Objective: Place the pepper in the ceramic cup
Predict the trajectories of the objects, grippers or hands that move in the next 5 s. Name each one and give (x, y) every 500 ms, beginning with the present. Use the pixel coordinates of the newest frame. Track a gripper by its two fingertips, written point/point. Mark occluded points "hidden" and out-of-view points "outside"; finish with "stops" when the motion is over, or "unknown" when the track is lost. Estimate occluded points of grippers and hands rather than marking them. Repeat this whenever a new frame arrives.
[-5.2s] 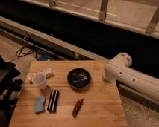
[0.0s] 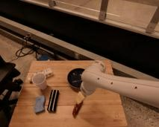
dark red chili pepper: (78, 108) (78, 108) (78, 108) (78, 108) (78, 108) (78, 106) (78, 105) (79, 104) (79, 102) (79, 101) (79, 100)
robot's right gripper: (78, 101)/(92, 89) (76, 105)/(89, 92) (73, 106)/(86, 94) (72, 105)/(87, 94) (71, 107)/(86, 97) (68, 109)/(83, 100) (70, 109)/(86, 103) (74, 108)/(84, 105) (74, 107)/(84, 104) (78, 104)/(80, 103) (78, 98)/(80, 97)

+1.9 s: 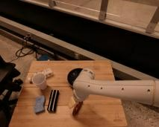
dark red chili pepper: (78, 108) (78, 107) (78, 105) (78, 104) (79, 103) (79, 101) (79, 100) (76, 98) (72, 95) (68, 92) (64, 89)
robot's right gripper: (71, 106)/(86, 97) (68, 109)/(83, 100) (70, 109)/(85, 102) (73, 108)/(84, 104) (74, 107)/(84, 104) (77, 106)/(81, 104) (78, 99)/(80, 99) (74, 90)/(76, 89) (66, 82)/(67, 81) (63, 79)/(65, 78) (59, 76)/(60, 75)

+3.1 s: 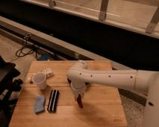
dark red chili pepper: (79, 100) (75, 97) (71, 94) (67, 91) (63, 88) (59, 86) (55, 83) (51, 80) (47, 77) (42, 74) (38, 72)
robot's right gripper: (78, 98)/(80, 97) (72, 88)/(74, 88) (65, 81)/(67, 80) (62, 78)/(64, 77) (57, 75)/(59, 74) (51, 74)/(53, 73) (45, 72)/(47, 71) (41, 71)/(43, 70) (39, 71)/(40, 70) (37, 72)/(39, 71) (34, 70)/(36, 68)

